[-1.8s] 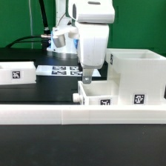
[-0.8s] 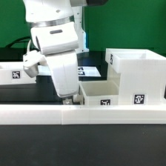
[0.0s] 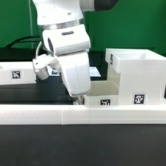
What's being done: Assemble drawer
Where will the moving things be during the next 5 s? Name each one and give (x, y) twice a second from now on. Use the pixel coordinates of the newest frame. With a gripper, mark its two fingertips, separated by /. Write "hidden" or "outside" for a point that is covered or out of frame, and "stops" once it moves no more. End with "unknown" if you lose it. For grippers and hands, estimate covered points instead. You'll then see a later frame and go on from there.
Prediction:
white drawer with round knob: (100, 98) (113, 97) (121, 97) (125, 97) (127, 97) stops
gripper: (75, 106)/(69, 95) (84, 106)/(78, 95) (95, 106)/(91, 94) (104, 107)/(98, 95) (99, 106)/(93, 94) (63, 96)/(60, 86) (49, 77)/(49, 71) (45, 78)/(52, 71) (30, 68)/(48, 65) (26, 65)/(49, 63) (20, 63)/(44, 62)

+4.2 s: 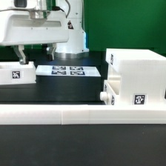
white drawer with round knob: (13, 73) (13, 73) (13, 73) (13, 73) (13, 73) (13, 73) (15, 73) (23, 73) (34, 72) (45, 70) (52, 71)
gripper: (26, 64)/(46, 61) (25, 65)/(49, 63) (20, 63)/(43, 61) (20, 64)/(43, 61) (22, 71)/(44, 69) (20, 75)/(42, 74) (27, 74)/(35, 74) (35, 75)/(36, 75) (58, 73)/(59, 73) (57, 70)/(58, 70) (55, 70)/(56, 70)

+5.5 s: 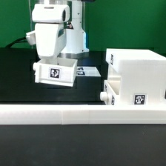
white drawer with round knob: (56, 72) (61, 73) (66, 74) (74, 75) (82, 75) (87, 74) (89, 75) (90, 76) (92, 77) (95, 77) (96, 77)
gripper: (54, 70)/(54, 69) (56, 69)/(57, 69) (59, 71)/(59, 71) (69, 72)/(69, 72) (72, 74)/(72, 73) (80, 73)/(80, 73) (80, 75)/(80, 74) (80, 75)/(80, 74) (82, 74)/(82, 74) (82, 74)/(82, 73) (85, 74)/(84, 73)

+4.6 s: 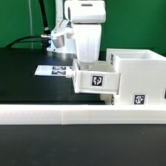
white drawer with round knob: (95, 77) (96, 77) (97, 78) (97, 78) (100, 78) (103, 78) stops
gripper: (83, 74)/(83, 73) (85, 74)/(85, 74) (86, 76)/(86, 75) (86, 76)/(86, 75) (89, 76)/(89, 75) (91, 76)/(91, 75) (93, 78)/(90, 71) (93, 64)/(90, 56) (73, 57)/(71, 50) (64, 67)/(61, 59) (55, 82)/(53, 71)

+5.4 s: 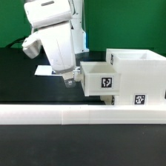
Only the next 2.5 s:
white drawer with round knob: (103, 78) (103, 78) (106, 78) (122, 78) (130, 78) (132, 78)
gripper: (69, 84)/(67, 74) (71, 85)/(69, 75) (83, 88)/(79, 78) (98, 87)/(93, 77) (106, 87)/(99, 77) (105, 88)/(98, 78)

